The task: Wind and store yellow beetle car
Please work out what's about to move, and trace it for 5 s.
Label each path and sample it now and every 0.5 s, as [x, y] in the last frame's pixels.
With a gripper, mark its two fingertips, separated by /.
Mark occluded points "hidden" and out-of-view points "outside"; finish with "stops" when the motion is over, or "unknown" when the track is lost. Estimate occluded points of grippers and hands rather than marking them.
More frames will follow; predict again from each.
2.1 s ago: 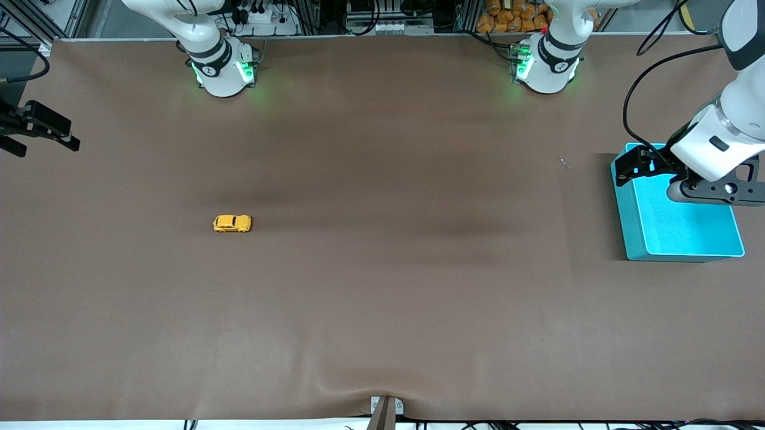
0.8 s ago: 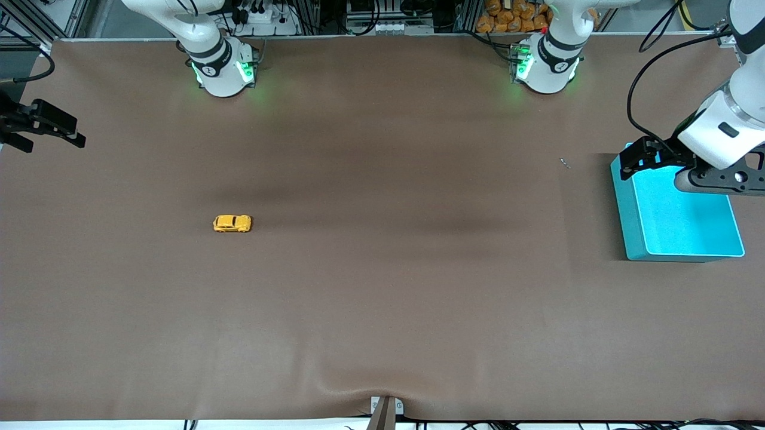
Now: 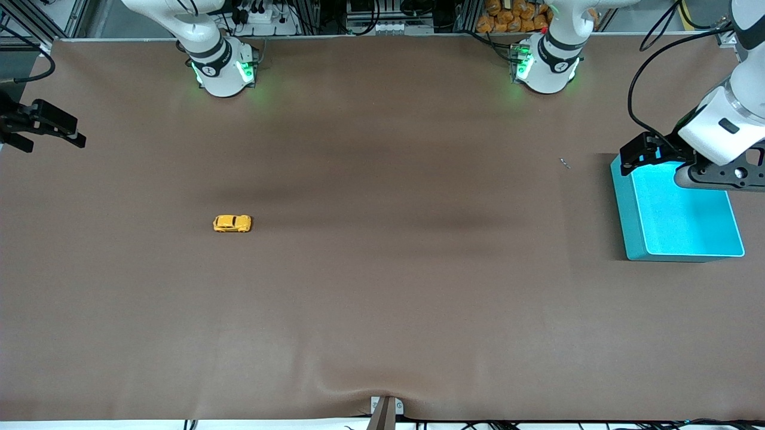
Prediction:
robot's right gripper: [35, 148]/[83, 143] [63, 158]/[108, 148] [139, 195]/[174, 176] [180, 216]/[208, 192] [202, 230]/[219, 202] [212, 238]/[222, 210] [224, 237]/[231, 212] [230, 234]/[235, 214] [233, 230]/[236, 217] stops

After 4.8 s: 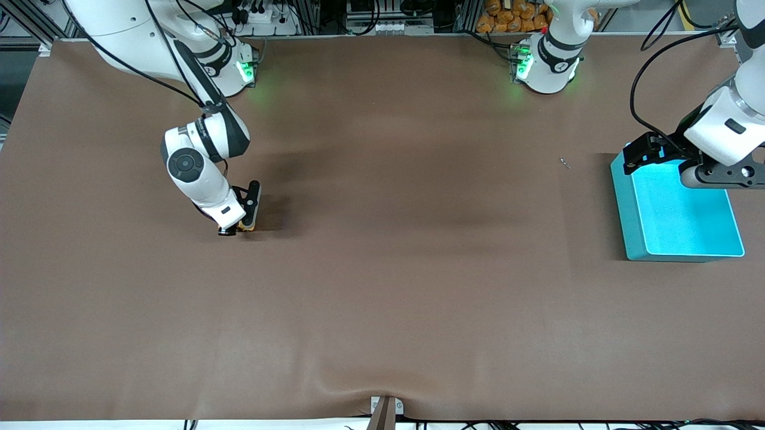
yellow beetle toy car: [234, 223] [226, 223] [218, 223] [206, 223] [190, 223] [174, 222] [169, 221] [171, 220] [243, 215] [373, 201] [515, 181]
robot's right gripper: [237, 230]/[240, 216] [230, 230]/[232, 216] [218, 231]/[221, 217] [205, 231]/[207, 218] [188, 232]/[190, 218] [172, 231]/[175, 217] [160, 229]/[162, 215] [152, 231]/[156, 213] [133, 234]/[140, 203] stops

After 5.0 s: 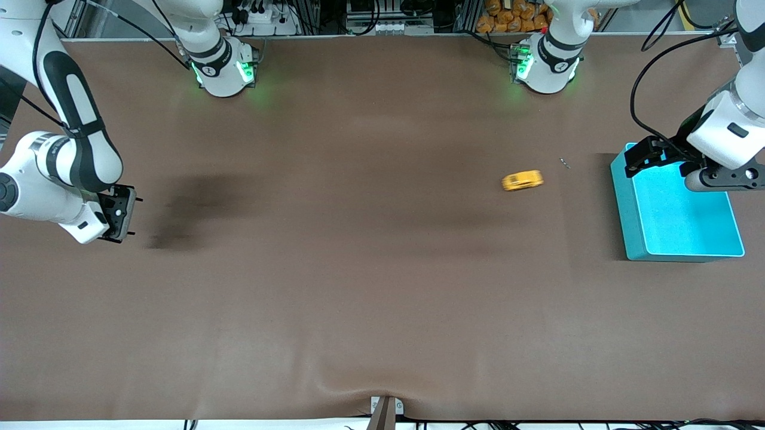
yellow beetle toy car: [522, 180] [593, 165] stops
robot's left gripper: [629, 173]/[679, 172] [628, 173]/[677, 172] [614, 176]/[657, 166] [598, 188]/[628, 164] [587, 187]/[606, 160] [595, 192]/[603, 162] [595, 189]/[597, 160] [591, 184]/[594, 155] [593, 184]/[594, 155] [591, 182]/[592, 154] [590, 177]/[591, 159]
robot's right gripper: [131, 232]/[138, 201] [131, 232]/[138, 201] [136, 233]/[145, 203] [116, 243]/[132, 211] [102, 247]/[126, 214] [79, 250]/[112, 218] [49, 235]/[94, 220] [17, 186]/[67, 182] [32, 163]/[84, 162] [41, 152]/[91, 152] [33, 152]/[83, 150]

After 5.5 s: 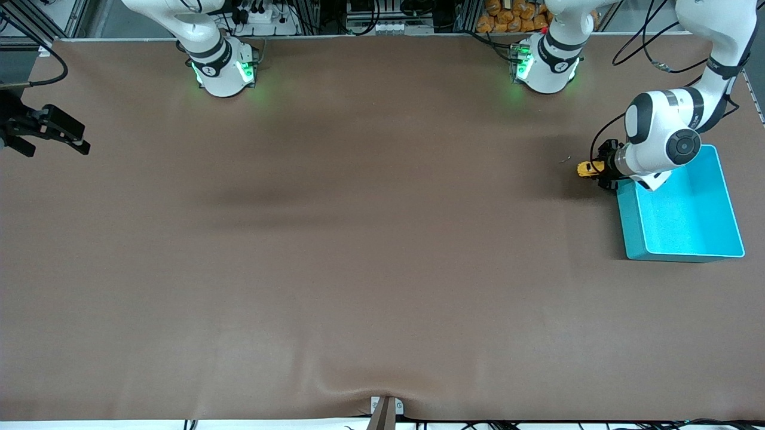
yellow beetle toy car: [595, 168] [596, 175] [596, 182] [619, 186] [669, 188] [678, 197] [677, 202] [674, 205] [666, 210] stops
robot's left gripper: [595, 176]/[595, 162] [595, 183]/[594, 169] [587, 190]/[587, 175] [609, 193]/[615, 178] [668, 189]/[681, 177] [668, 200]/[684, 192] [667, 202]/[685, 198] [665, 204]/[682, 200] [658, 207]/[675, 203] [657, 210]/[681, 205] [676, 223]/[712, 215]

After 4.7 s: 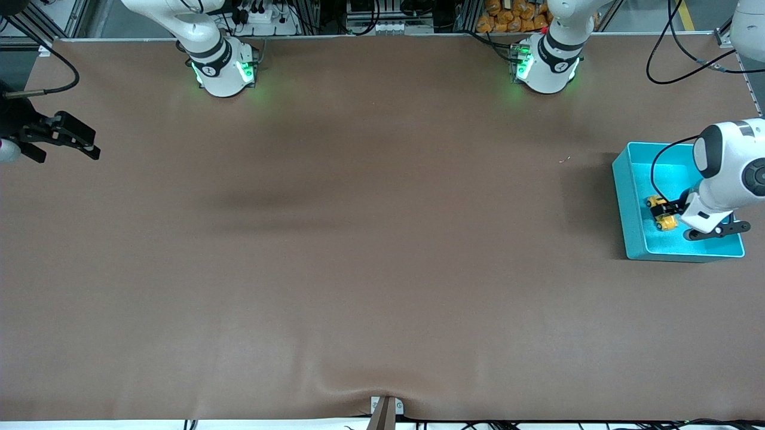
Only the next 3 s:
robot's left gripper: [658, 213]/[688, 207] [687, 223]/[725, 215] [693, 207]/[737, 196] [667, 190]/[715, 182] [619, 166]/[669, 165] [610, 151]/[661, 151] [627, 149]/[677, 148]

